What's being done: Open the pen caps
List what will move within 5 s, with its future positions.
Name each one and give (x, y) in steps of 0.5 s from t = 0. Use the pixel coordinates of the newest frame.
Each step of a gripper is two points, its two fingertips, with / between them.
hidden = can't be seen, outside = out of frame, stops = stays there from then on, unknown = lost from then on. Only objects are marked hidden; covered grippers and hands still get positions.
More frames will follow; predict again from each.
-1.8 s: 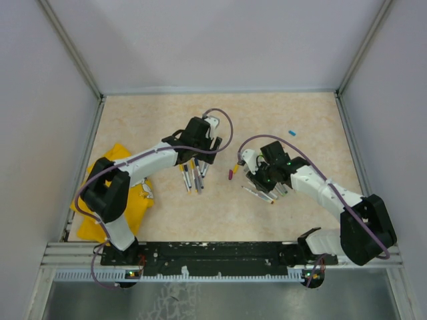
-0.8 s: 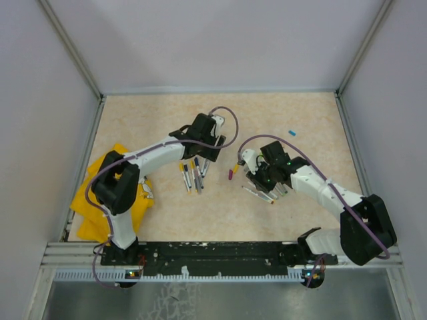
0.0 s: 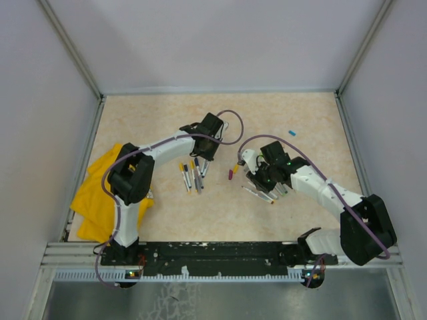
robot's left gripper: (207, 156)/(210, 158) (206, 159)/(210, 161) (209, 161)/(211, 162) (209, 162)/(213, 164) (212, 163)/(212, 163) (209, 165)/(209, 165) (211, 161)/(211, 161) (212, 163)/(212, 163) (213, 168)/(213, 168) stops
robot's right gripper: (258, 188)/(260, 185) (258, 188)/(260, 184) (258, 188)/(260, 185) (258, 188)/(260, 185) (258, 188)/(260, 185) (254, 188)/(257, 184) (246, 182)/(248, 178) (240, 182)/(242, 174) (238, 185)/(240, 176) (236, 186)/(238, 178) (234, 186)/(236, 178)

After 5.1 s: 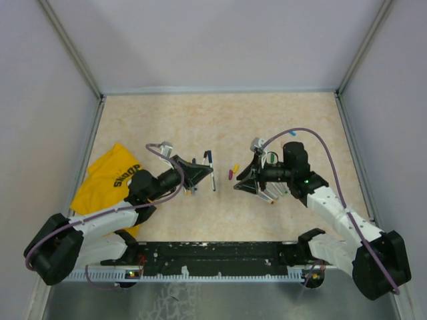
white pen with dark blue end: (211, 171) (211, 170) (211, 170) (211, 169) (213, 169) (219, 172) (226, 173) (232, 173) (234, 175) (235, 178) (236, 179)
dark blue pen cap: (209, 157) (207, 155) (206, 155) (207, 155) (207, 155) (215, 158) (222, 159) (228, 160) (228, 163) (228, 167) (228, 168)
robot's left gripper: (212, 167)/(212, 167) (210, 167)/(210, 167) (210, 167)/(210, 167) (211, 166)/(211, 166) (212, 166)/(212, 166) (217, 169)/(217, 169) (231, 168)/(231, 168) (230, 168)/(233, 171) (207, 162)/(216, 175) (203, 161)/(214, 172) (207, 162)/(217, 172)
robot's right gripper: (234, 186)/(236, 178) (233, 186)/(235, 179) (232, 185)/(234, 178) (231, 185)/(234, 178) (231, 185)/(234, 178) (231, 185)/(234, 178) (229, 187)/(231, 180) (230, 183)/(230, 182) (234, 184)/(234, 183) (236, 187)/(237, 186) (237, 188)/(237, 187)

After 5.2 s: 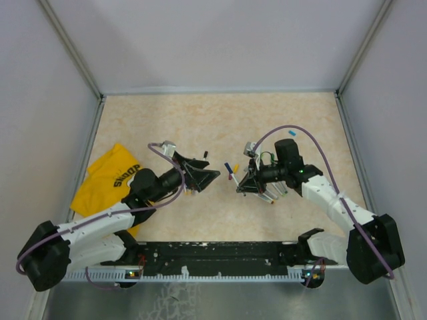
white pen with dark blue end: (236, 179) (236, 179) (236, 180) (236, 180) (236, 180) (239, 180) (240, 181) (243, 184) (249, 192) (248, 198) (248, 199)
dark blue pen cap: (228, 168) (228, 168) (229, 169) hidden hidden hidden hidden hidden (186, 145) hidden hidden
robot's left gripper: (209, 163)/(219, 171) (213, 161)/(222, 169) (218, 155)/(229, 160) (228, 164)/(235, 166) (234, 167)/(235, 167) (238, 167)/(239, 167) (219, 138)/(220, 138) (195, 130)/(195, 130) (186, 150)/(187, 150) (177, 158)/(177, 158) (175, 158)/(176, 158)
robot's right gripper: (237, 188)/(237, 187) (237, 189)/(237, 188) (237, 189)/(237, 188) (237, 189)/(237, 188) (236, 190)/(237, 187) (234, 190)/(234, 186) (233, 187)/(233, 186) (240, 189)/(240, 187) (248, 198)/(248, 196) (250, 204)/(250, 202) (250, 203)/(252, 201)

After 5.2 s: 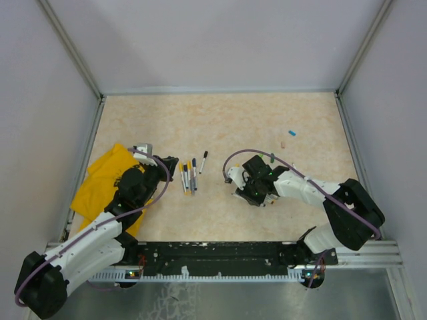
robot's left gripper: (175, 158)/(176, 158) (185, 165)/(185, 165) (198, 175)/(198, 176) (210, 185)/(211, 185) (216, 183)/(216, 183) (219, 183)/(219, 183) (223, 180)/(224, 180) (219, 178)/(225, 178) (218, 177)/(227, 178) (202, 159)/(219, 164) (199, 157)/(212, 162)
robot's right gripper: (250, 203)/(252, 199) (250, 205)/(253, 197) (251, 205)/(254, 197) (250, 201)/(254, 192) (252, 198)/(256, 189) stops

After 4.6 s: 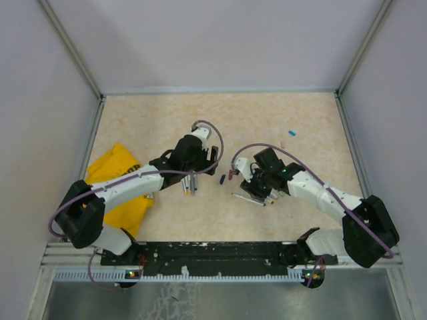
white marker with black cap: hidden (204, 163) (204, 163) (204, 163) (204, 163) (205, 163) (205, 163) (203, 163) (204, 165) (208, 168) (213, 172)
robot's left gripper: (198, 157)/(216, 163) (200, 158)/(213, 163) (203, 159)/(211, 163) (199, 161)/(206, 163) (201, 162)/(205, 164) (204, 164)/(204, 164) (204, 164)/(205, 164) (203, 165)/(203, 165) (204, 165)/(204, 165) (207, 169)/(207, 170) (213, 174)/(213, 174)
robot's right gripper: (253, 196)/(257, 188) (253, 196)/(257, 188) (253, 196)/(257, 188) (253, 196)/(257, 188) (253, 196)/(257, 188) (252, 197)/(256, 188) (251, 198)/(255, 189) (251, 198)/(255, 189) (249, 198)/(253, 189) (246, 198)/(250, 189) (244, 199)/(247, 191)

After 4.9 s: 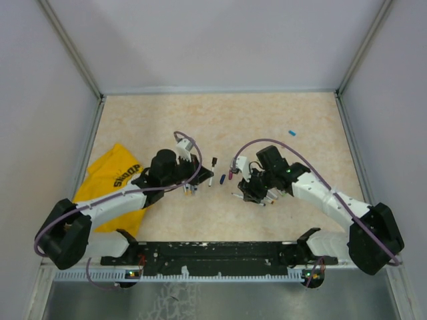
white marker with black cap: (212, 172) (215, 175) (217, 176) (217, 175) (218, 175) (224, 174) (230, 173) (231, 175) (235, 180) (236, 183) (237, 184)
robot's left gripper: (213, 173)/(213, 173) (216, 176)/(217, 176) (218, 177)/(218, 177) (217, 176)/(217, 176) (219, 175)/(219, 175) (222, 175)/(222, 175) (231, 175)/(231, 175) (232, 175)/(233, 176) (218, 172)/(226, 183) (221, 165)/(231, 172) (235, 171)/(237, 173)
robot's right gripper: (244, 199)/(247, 190) (243, 201)/(245, 192) (241, 201)/(243, 192) (239, 202)/(242, 194) (237, 203)/(239, 195) (230, 188)/(234, 179) (228, 188)/(230, 180) (229, 183)/(229, 183) (234, 187)/(234, 186) stops

